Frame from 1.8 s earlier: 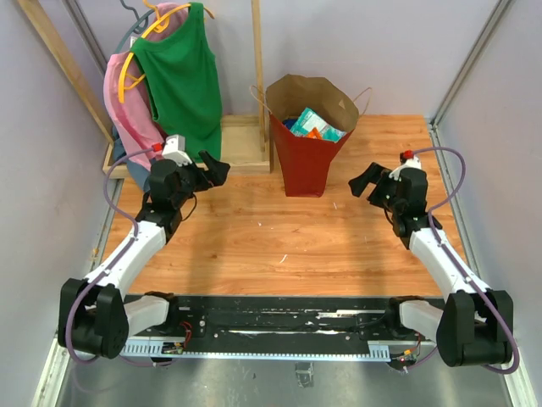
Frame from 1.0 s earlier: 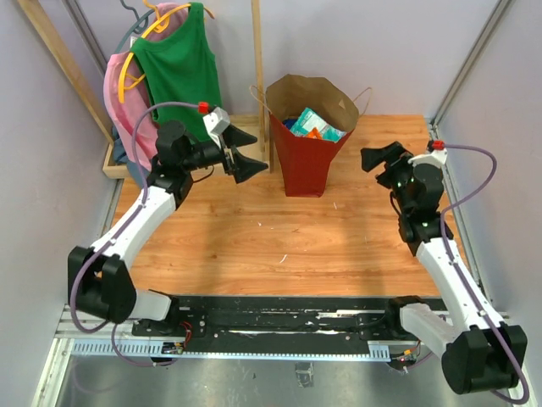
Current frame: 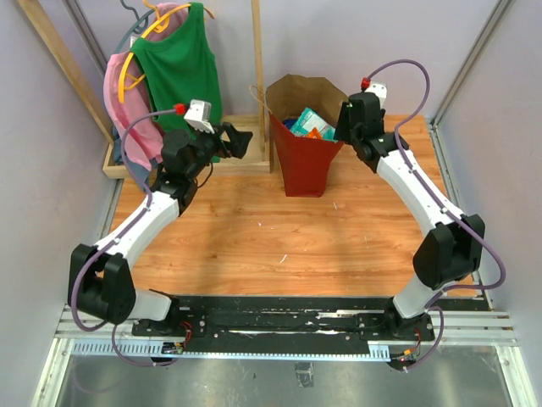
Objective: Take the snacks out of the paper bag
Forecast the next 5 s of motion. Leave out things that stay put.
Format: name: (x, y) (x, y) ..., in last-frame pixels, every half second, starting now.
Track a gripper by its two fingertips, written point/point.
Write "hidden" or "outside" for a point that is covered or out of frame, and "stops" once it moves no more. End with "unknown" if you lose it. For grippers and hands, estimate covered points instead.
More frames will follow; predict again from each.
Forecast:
red paper bag: (309, 132) (309, 132) (308, 132) (328, 135) (348, 138) (338, 141) (316, 151) stops
teal candy packet: (316, 128) (315, 128) (315, 128) (334, 130) (354, 132) (338, 140) (299, 149) stops
orange snack packet: (313, 137) (313, 137) (313, 137) (334, 138) (355, 141) (342, 146) (306, 161) stops
robot's left gripper: (225, 127)/(251, 132) (229, 131)/(254, 134) (227, 134)/(252, 136) (232, 133)/(257, 136) (235, 134)/(259, 137) (234, 135)/(258, 138) (222, 133)/(248, 132) (247, 143)/(270, 145) (272, 148)/(292, 147) (285, 137)/(305, 136) (294, 137)/(296, 137)
robot's right gripper: (342, 129)/(361, 133) (343, 132)/(354, 135) (346, 129)/(346, 130) (369, 128)/(369, 128) (396, 126)/(397, 126) (368, 118)/(369, 118) (316, 137)/(317, 136) (306, 144)/(319, 137) (296, 147)/(325, 134) (309, 135)/(343, 123) (320, 132)/(355, 122)

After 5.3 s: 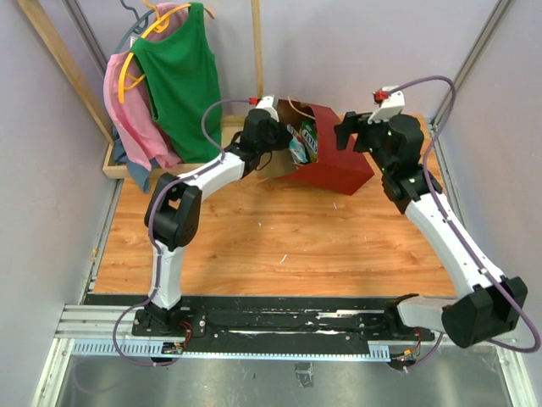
red paper bag: (315, 151) (312, 149) (310, 149) (309, 150) (309, 150) (308, 151) (308, 152) (307, 153) (307, 159) stops
teal candy packet: (296, 146) (253, 127) (195, 145) (176, 207) (171, 222) (181, 178) (184, 202) (182, 208) stops
green candy packet: (309, 141) (308, 146) (308, 146) (306, 149) (305, 149) (304, 150) (303, 153) (302, 156) (297, 167) (289, 178) (288, 180)
orange snack packet: (305, 162) (305, 162) (305, 162) (303, 164) (303, 164) (303, 165) (303, 166) (302, 168) hidden (286, 194) (286, 194)
robot's left gripper: (291, 135)/(291, 135) (248, 114)/(248, 114) (197, 126)/(197, 126) (166, 189)/(166, 189) (170, 203)/(170, 203) (165, 162)/(165, 162) (162, 215)/(164, 200) (144, 182)/(154, 158) (225, 170)/(246, 160) (255, 166)/(277, 161) (265, 177)/(281, 172)
robot's right gripper: (335, 126)/(364, 122) (302, 127)/(322, 117) (294, 109)/(300, 104) (289, 112)/(290, 112) (286, 116)/(287, 115) (286, 116)/(287, 116) (285, 120)/(286, 119) (279, 126)/(280, 126) (270, 142)/(270, 141) (284, 139)/(284, 138) (285, 138)/(285, 138)

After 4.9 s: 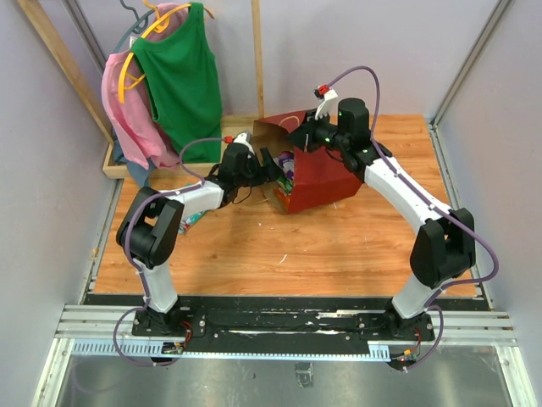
green candy packet: (288, 180) (288, 180) (287, 178) (255, 153) (213, 161) (211, 198) (213, 221) (212, 223) (210, 219) (215, 226) (217, 228)
robot's left gripper: (263, 176)/(282, 171) (271, 173)/(284, 168) (282, 167)/(282, 167) (254, 146)/(254, 146) (207, 152)/(207, 152) (206, 185)/(206, 185) (207, 212)/(207, 212) (211, 208)/(211, 208) (208, 202)/(208, 202) (206, 204)/(225, 190) (238, 186)/(240, 186)

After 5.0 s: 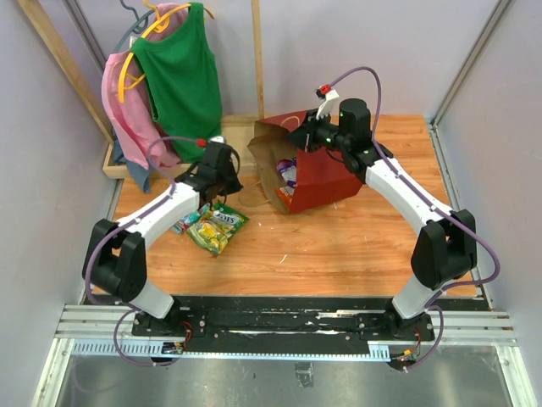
teal candy packet: (183, 209) (175, 208) (167, 207) (154, 208) (151, 209) (151, 209) (151, 209) (151, 209) (152, 210) stops
green candy packet: (217, 228) (207, 228) (197, 229) (187, 226) stops
purple candy packet: (290, 171) (290, 171) (290, 171) (290, 171) (290, 171) (290, 171) (290, 171) (288, 165) (272, 161) (241, 172) (206, 194)
robot's left gripper: (237, 186)/(240, 185) (242, 227)/(243, 227) (230, 220)/(230, 220) (214, 214)/(216, 213) (258, 171)/(276, 163) (277, 174)/(293, 165) (285, 180)/(296, 173) (291, 172)/(291, 171) (270, 152)/(271, 152) (236, 169)/(237, 169) (189, 185)/(190, 185)

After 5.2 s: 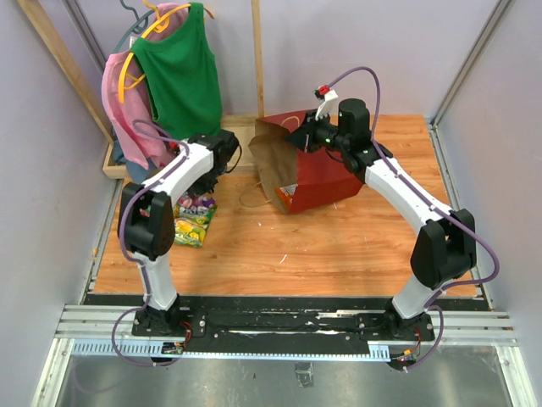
purple candy packet: (194, 202) (189, 200) (193, 195) (222, 212) (213, 215) (203, 217) (196, 208) (189, 199) (183, 192) (185, 189) (186, 186)
robot's left gripper: (192, 196)/(192, 195) (187, 197)/(187, 197) (185, 186)/(185, 185) (221, 211)/(222, 211) (223, 232)/(223, 232) (201, 212)/(201, 212) (189, 202)/(189, 202) (184, 192)/(184, 192) (181, 189)/(181, 188) (183, 186)/(183, 185) (186, 184)/(186, 184)
robot's right gripper: (285, 138)/(286, 138) (285, 138)/(286, 138) (285, 138)/(286, 138) (285, 139)/(285, 139) (281, 141)/(281, 141) (280, 141)/(281, 141) (280, 142)/(281, 142) (271, 147)/(290, 138) (249, 159)/(273, 134) (224, 200)/(229, 173) (206, 199)/(208, 179)

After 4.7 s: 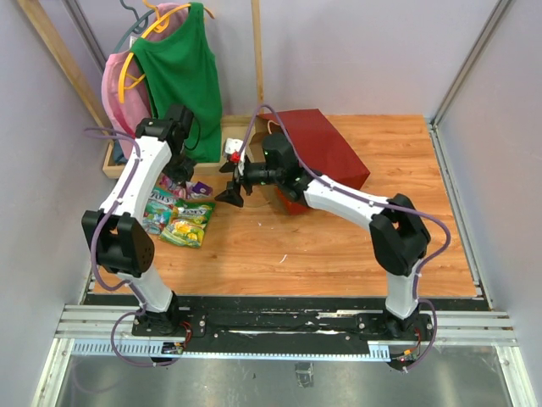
purple candy packet: (186, 187) (186, 185) (185, 183) (205, 195) (201, 184) stops
robot's left gripper: (184, 185)/(184, 184) (186, 183)/(186, 182) (185, 182)/(185, 182) (175, 185)/(198, 166) (151, 174)/(177, 153) (146, 170)/(172, 149) (149, 172)/(176, 151) (157, 170)/(184, 152) (175, 170)/(200, 156) (199, 172)/(221, 160) (210, 171)/(231, 160)
robot's right gripper: (214, 199)/(218, 173) (198, 198)/(199, 182) (194, 186)/(194, 185) (197, 178)/(197, 178) (194, 169)/(194, 169) (191, 166)/(192, 166) (208, 170)/(211, 169) (208, 175)/(226, 162) (221, 136)/(243, 118) (262, 155)/(285, 137) (278, 157)/(299, 143)

